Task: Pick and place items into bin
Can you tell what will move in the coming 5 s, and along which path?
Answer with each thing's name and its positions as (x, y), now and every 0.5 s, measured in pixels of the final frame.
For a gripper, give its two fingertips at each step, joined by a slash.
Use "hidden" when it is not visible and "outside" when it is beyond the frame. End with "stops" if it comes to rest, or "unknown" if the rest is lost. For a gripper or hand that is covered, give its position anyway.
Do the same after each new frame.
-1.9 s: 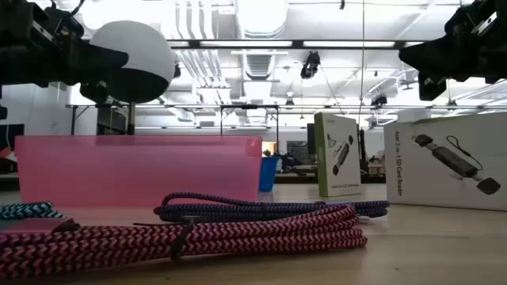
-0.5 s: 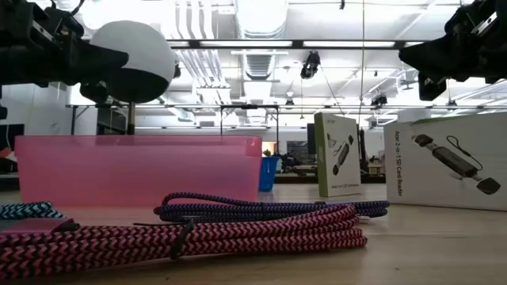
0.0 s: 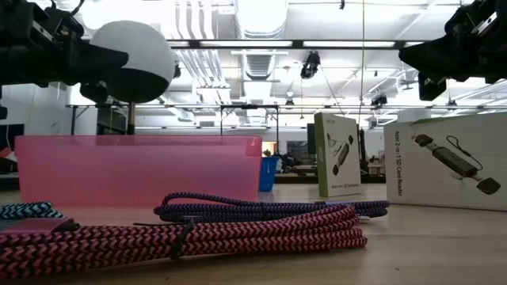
robot's left gripper: (128, 66)/(128, 66) (128, 66)/(128, 66) (128, 66)/(128, 66) (128, 66)/(128, 66) (128, 60)/(128, 60) (131, 41)/(131, 41) (133, 38)/(133, 38) (142, 32)/(142, 28) outside outside outside
robot's right gripper: (397, 55)/(397, 55) (397, 55)/(397, 55) (397, 55)/(397, 55) (397, 55)/(397, 55) (396, 36)/(396, 36) (411, 2)/(411, 2) (399, 17)/(399, 17) (396, 18)/(394, 24) outside/(383, 6) outside outside/(346, 4)

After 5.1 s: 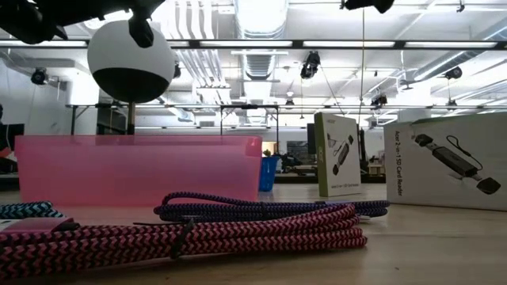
robot's right gripper: outside/(342, 8) (344, 22)/(340, 35) outside/(373, 27) (395, 20)/(391, 48) (429, 69)/(424, 87) (428, 94)/(432, 107) (443, 109)/(442, 124) (464, 129)/(459, 143) (470, 133)/(463, 147) (466, 135)/(457, 150) (473, 150)/(464, 161)

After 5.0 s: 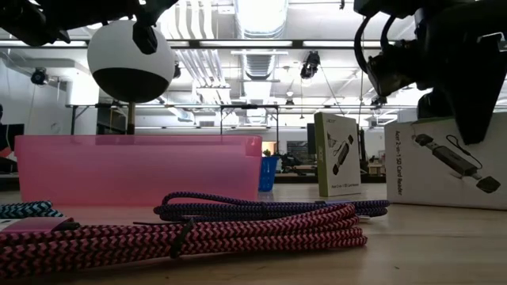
white card reader box: (451, 161) (452, 161) (424, 124) (336, 74) (277, 35) (260, 18) (254, 11) (249, 3) stops
robot's left gripper: outside outside outside outside outside outside outside (194, 2)/outside outside outside outside
robot's right gripper: (472, 150)/(463, 161) (471, 153)/(468, 157) (437, 118)/(437, 119) (344, 68)/(344, 69) (277, 33)/(277, 34) (269, 33)/(269, 33) (261, 19)/(261, 20) (253, 3)/(253, 4) outside/(253, 1) stops

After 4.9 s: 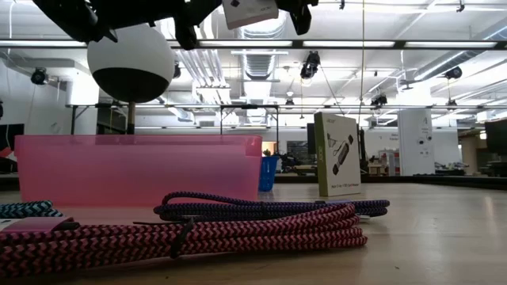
white card reader box: (248, 0) (248, 0) (248, 0) (248, 0) (243, 0) (226, 0) (208, 27) (192, 72) (173, 96) (161, 126) (157, 140)
robot's left gripper: outside outside outside outside outside outside (193, 7)/(193, 5) (188, 52)/(189, 51) (181, 74)/(182, 74) (171, 102)/(171, 102) (173, 119)/(173, 120)
robot's right gripper: outside outside outside outside outside/(253, 4) (260, 2)/(261, 14) (268, 14)/(270, 24) (275, 26)/(277, 34) (276, 30)/(278, 37) stops

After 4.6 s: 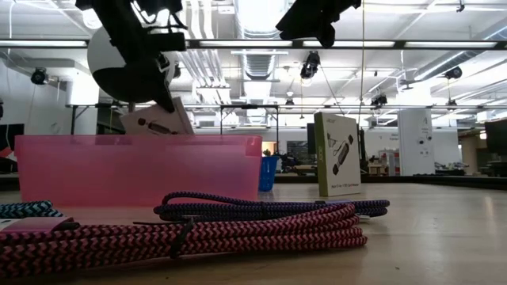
white card reader box: (158, 132) (157, 142) (155, 151) (154, 159) hidden hidden hidden hidden hidden hidden hidden
robot's left gripper: (172, 105)/(172, 105) (173, 120)/(173, 122) (173, 126)/(173, 127) (173, 132)/(171, 136) (177, 126)/(176, 130) (198, 99)/(198, 101) (216, 73)/(218, 71) (217, 66)/(219, 63) stops
robot's right gripper: (276, 31)/(278, 37) (276, 31)/(278, 37) (277, 35)/(279, 40) (277, 35)/(279, 40) (278, 37)/(280, 42) (278, 37)/(280, 41) (288, 47)/(289, 52) (333, 69)/(325, 76) (352, 88)/(336, 91) (350, 110)/(332, 111) (352, 132)/(334, 132)

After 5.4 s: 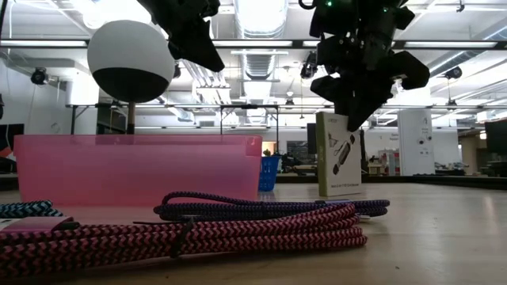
white card reader box: (339, 154) (339, 154) (302, 101) (276, 65) (267, 57) (259, 48) (255, 44) (250, 50) (223, 77) (185, 103) (162, 130)
robot's left gripper: (217, 67)/(218, 65) (217, 68)/(218, 65) (217, 68)/(218, 65) (225, 58)/(227, 54) (236, 44)/(237, 33) (236, 45)/(238, 34) (237, 47)/(238, 41) (236, 48)/(237, 47) (210, 73)/(210, 73) (172, 96)/(172, 96) (153, 115)/(152, 116)
robot's right gripper: (347, 133)/(339, 133) (346, 133)/(345, 133) (323, 93)/(322, 94) (290, 57)/(290, 57) (281, 50)/(281, 50) (275, 38)/(275, 38) (274, 35)/(274, 36) (275, 38)/(275, 42) (295, 64)/(295, 69) (297, 67)/(297, 71) (298, 69)/(298, 73)

